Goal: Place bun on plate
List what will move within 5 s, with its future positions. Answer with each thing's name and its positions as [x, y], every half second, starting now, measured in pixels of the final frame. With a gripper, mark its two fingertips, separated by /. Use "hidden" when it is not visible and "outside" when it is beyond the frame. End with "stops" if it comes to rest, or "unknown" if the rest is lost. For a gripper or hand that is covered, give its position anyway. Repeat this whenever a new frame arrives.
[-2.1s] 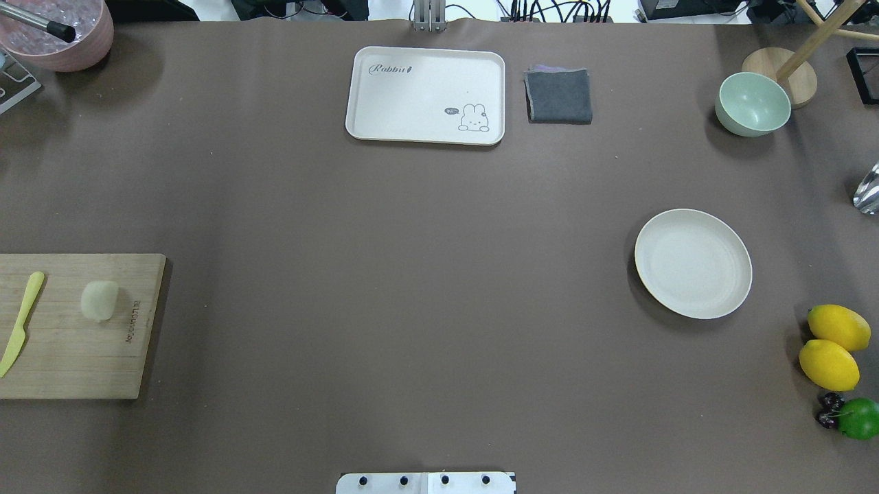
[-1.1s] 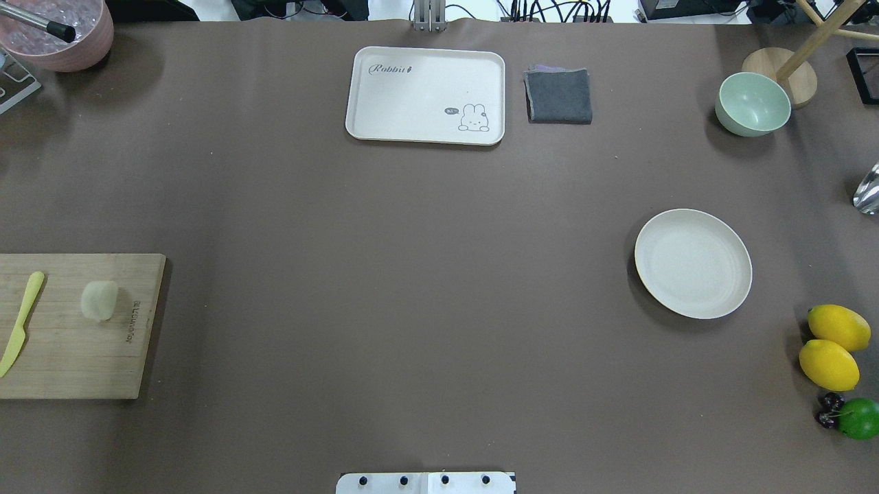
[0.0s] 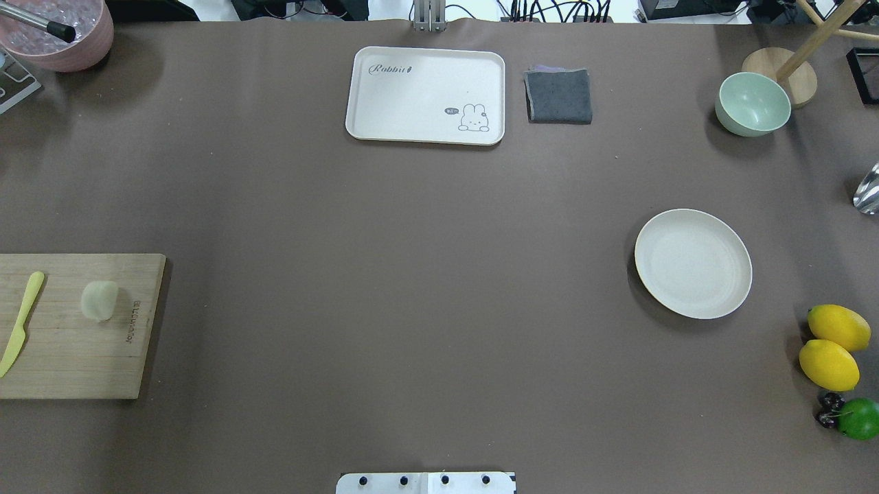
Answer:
round white plate: [694, 263] [694, 263] [694, 263] [694, 263] [694, 263] [692, 263] [625, 249] [472, 260] [444, 275] [416, 290] [407, 295]
robot's left gripper: outside outside outside outside outside outside outside outside outside outside/[14, 281] [39, 298]/[87, 292]
robot's right gripper: outside outside [802, 236]/[842, 224] [755, 257]/[792, 247] [736, 264]/[768, 256] [735, 255]/[740, 254] [686, 234]/[688, 234] [518, 267]/[520, 268] [466, 301]/[469, 301] [457, 296]/[468, 298] [446, 271]/[490, 281]

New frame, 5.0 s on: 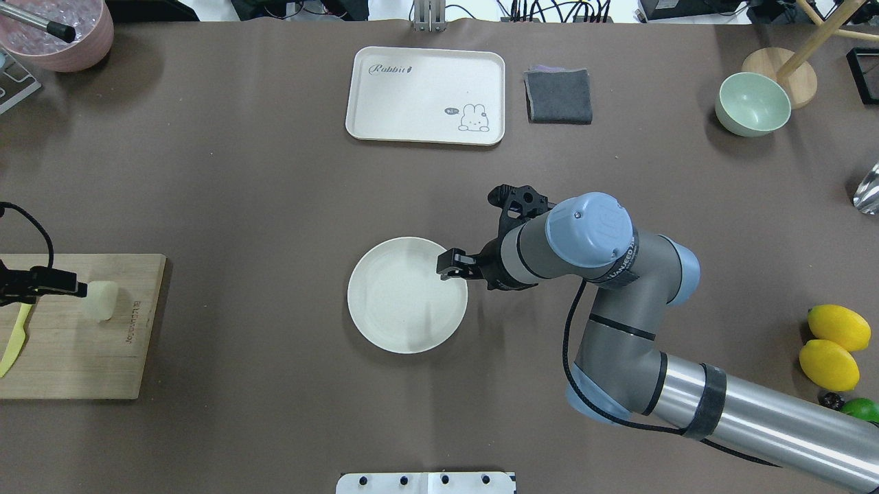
small pale bun: [99, 301] [100, 301] [110, 299] [167, 279] [270, 278] hidden [424, 312] stops
robot's left gripper: [35, 296]/[83, 290] [75, 299]/[116, 296] [106, 294]/[123, 293] [152, 277]/[157, 276] [271, 265]/[274, 264] [377, 297]/[383, 296] [409, 309]/[425, 305] [409, 306]/[428, 302] [403, 304]/[430, 299] [361, 285]/[416, 278] [220, 221]/[279, 227]
robot's right gripper: [446, 275]/[486, 283] [467, 247]/[513, 260] [499, 230]/[545, 243] [525, 213]/[571, 226] [621, 188]/[665, 195] [692, 189]/[735, 193] [732, 192]/[774, 195] [739, 197]/[782, 200] [738, 197]/[781, 200] [744, 192]/[787, 195] [812, 174]/[857, 171]

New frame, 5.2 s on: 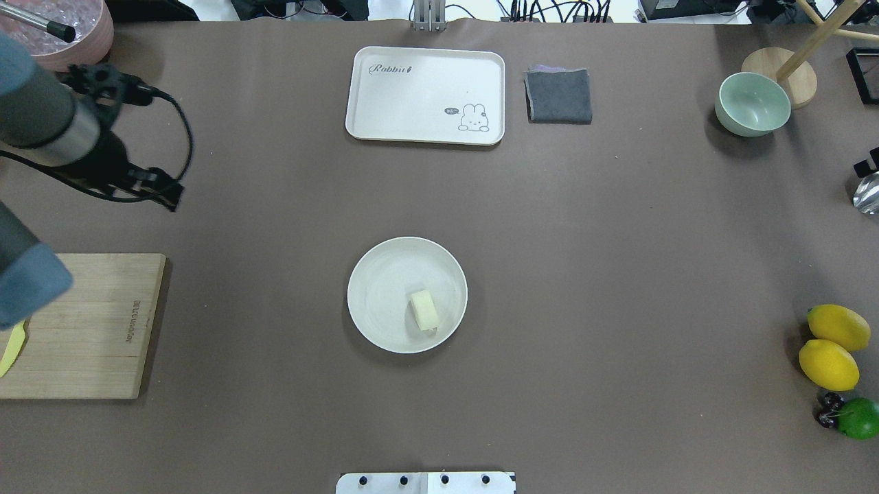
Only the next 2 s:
robot's left gripper: [119, 193]/[177, 207] outside outside stops
robot's right gripper: [856, 172]/outside outside stops

